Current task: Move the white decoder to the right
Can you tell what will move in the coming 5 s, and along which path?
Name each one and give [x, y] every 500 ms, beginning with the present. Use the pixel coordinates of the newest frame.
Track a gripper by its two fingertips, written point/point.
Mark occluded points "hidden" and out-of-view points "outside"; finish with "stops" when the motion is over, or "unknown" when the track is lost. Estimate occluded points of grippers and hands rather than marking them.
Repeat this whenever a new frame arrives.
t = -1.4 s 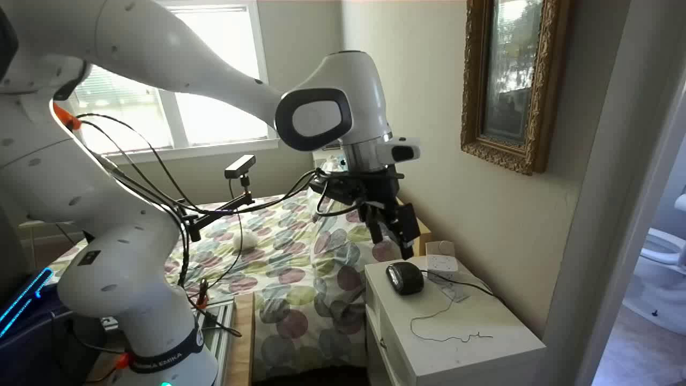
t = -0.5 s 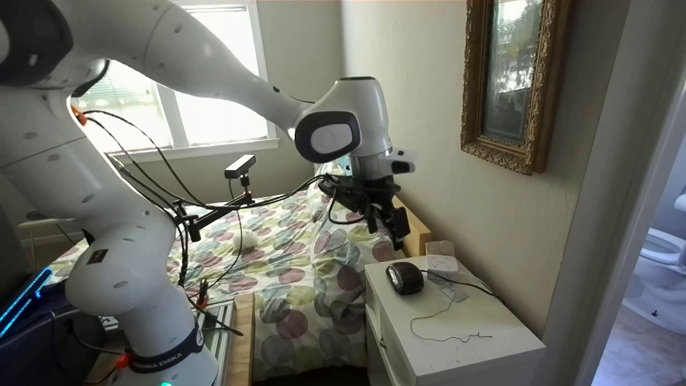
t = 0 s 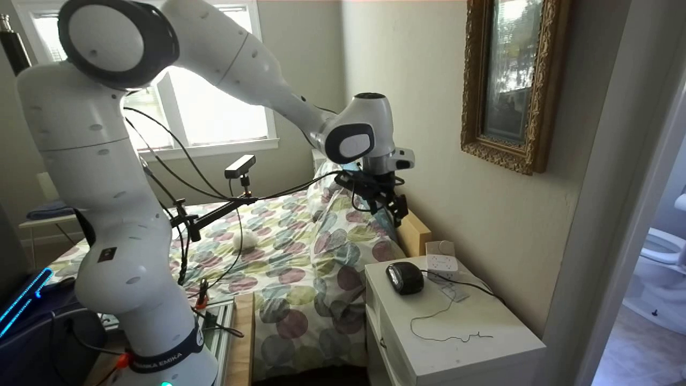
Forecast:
gripper: [398, 227]/[376, 215] [417, 227]/[395, 217] [425, 234]/[406, 222] [431, 237]/[412, 225] [437, 249]/[420, 236] [430, 257]/[416, 242] [433, 260]/[418, 245] [434, 262]/[418, 247] [433, 266]/[417, 251] [437, 269]/[422, 254] [439, 269]/[423, 255]

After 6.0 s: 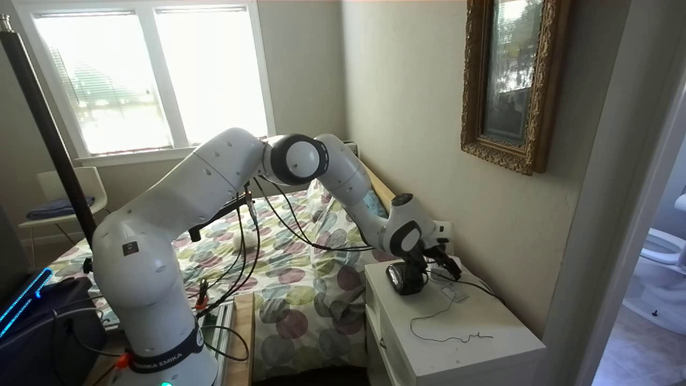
white decoder box: [444, 258] [444, 258] [444, 258] [444, 258] [444, 258] [444, 258] [444, 258] [444, 258] [444, 259] [448, 265] [454, 275]
small pale card: [456, 293] [456, 293] [456, 293] [456, 293] [456, 293] [456, 293] [456, 293] [456, 293] [456, 293] [458, 298] [460, 307]
gripper: [457, 277]/[441, 264] [444, 252]/[431, 240] [444, 248]/[431, 236] [452, 261]/[440, 247] [451, 267]/[439, 252] [450, 266]/[436, 252] [451, 265]/[435, 252] [453, 268]/[436, 256] [454, 268]/[436, 256] [460, 273]/[442, 260] [472, 283]/[453, 268]

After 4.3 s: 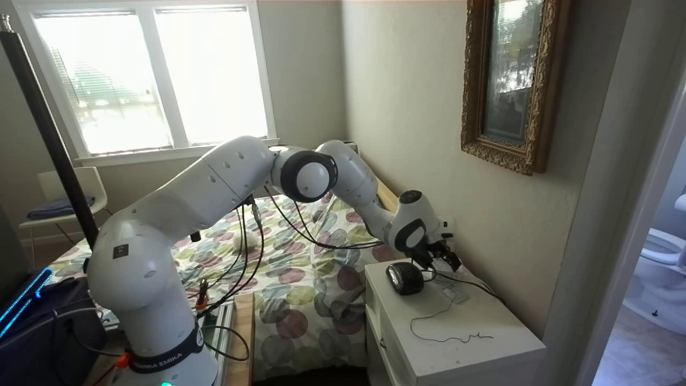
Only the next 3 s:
white decoder box: [445, 261] [451, 271] [458, 280] [464, 290] [468, 297] stops
small pale card: [457, 294] [459, 303] [461, 311] [464, 321] [469, 330] stops
gripper: [455, 269]/[438, 257] [467, 279]/[449, 265] [472, 286]/[454, 271] [474, 297]/[455, 280] [477, 306]/[459, 288] [476, 298]/[458, 281] [462, 264]/[447, 249]

